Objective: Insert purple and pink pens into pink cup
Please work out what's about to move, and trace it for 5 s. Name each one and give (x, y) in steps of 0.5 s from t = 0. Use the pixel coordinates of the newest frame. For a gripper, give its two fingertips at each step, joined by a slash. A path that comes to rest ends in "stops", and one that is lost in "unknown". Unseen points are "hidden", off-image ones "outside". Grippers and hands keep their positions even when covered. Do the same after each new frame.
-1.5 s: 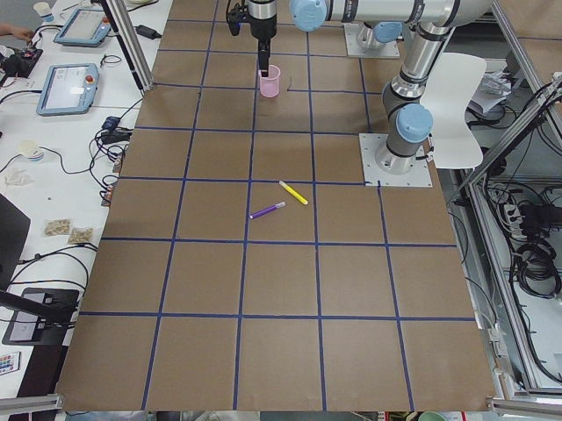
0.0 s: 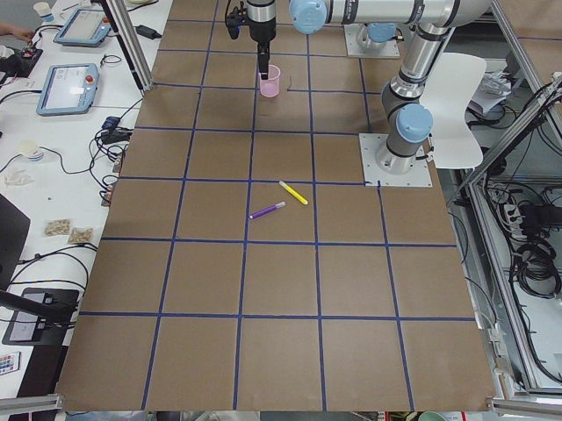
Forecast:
robot's left gripper: (265, 80)/(266, 62) (265, 81)/(265, 63) (263, 83)/(263, 65) (262, 115)/(256, 95) (260, 164)/(249, 144) (256, 195)/(246, 176) (259, 211)/(248, 192) (261, 221)/(250, 202) (260, 224)/(250, 206) (259, 222)/(252, 210) (258, 217)/(256, 214)
robot's right gripper: outside outside outside outside (277, 3)/(261, 4) (271, 10)/(256, 11) (270, 13)/(258, 13) (269, 14)/(259, 14) (266, 15)/(263, 15) (263, 5)/(260, 5) (261, 3)/(258, 3)

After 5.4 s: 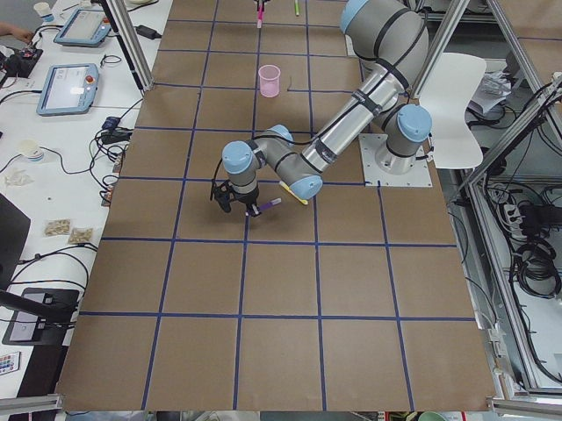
purple pen: (263, 207) (255, 191) (247, 176) (241, 156) (238, 134) (235, 111) (244, 81) (250, 71) (256, 70) (261, 69) (264, 72)
pink pen: (260, 16) (262, 36) (264, 56) hidden hidden hidden (268, 76) stops
robot's left gripper: (255, 215)/(253, 212) (239, 200)/(237, 196) (231, 176)/(230, 172) (232, 173)/(230, 169) (229, 163)/(228, 159) (224, 117)/(223, 114) (232, 84)/(230, 81) (242, 75)/(240, 72) (247, 71)/(246, 69) (253, 73)/(251, 70) (257, 75)/(256, 73)
robot's right gripper: (263, 13)/(259, 13) (268, 32)/(264, 31) (268, 48)/(264, 47) (266, 58)/(262, 58) (266, 45)/(246, 42) (261, 10)/(241, 4) outside outside outside stops

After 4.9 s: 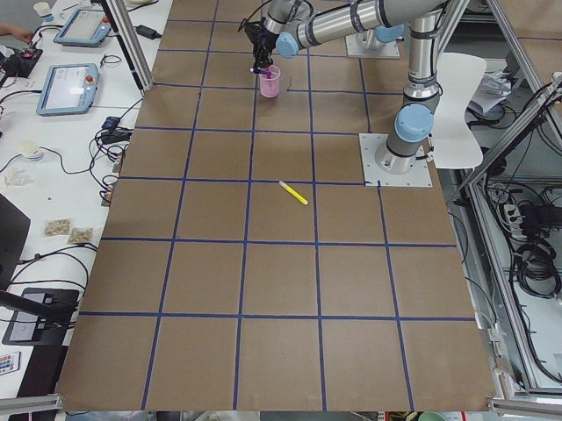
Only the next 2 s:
robot's left gripper: (257, 75)/(255, 73) (260, 79)/(256, 71) (263, 77)/(255, 63) (251, 78)/(244, 64) (247, 86)/(244, 70)

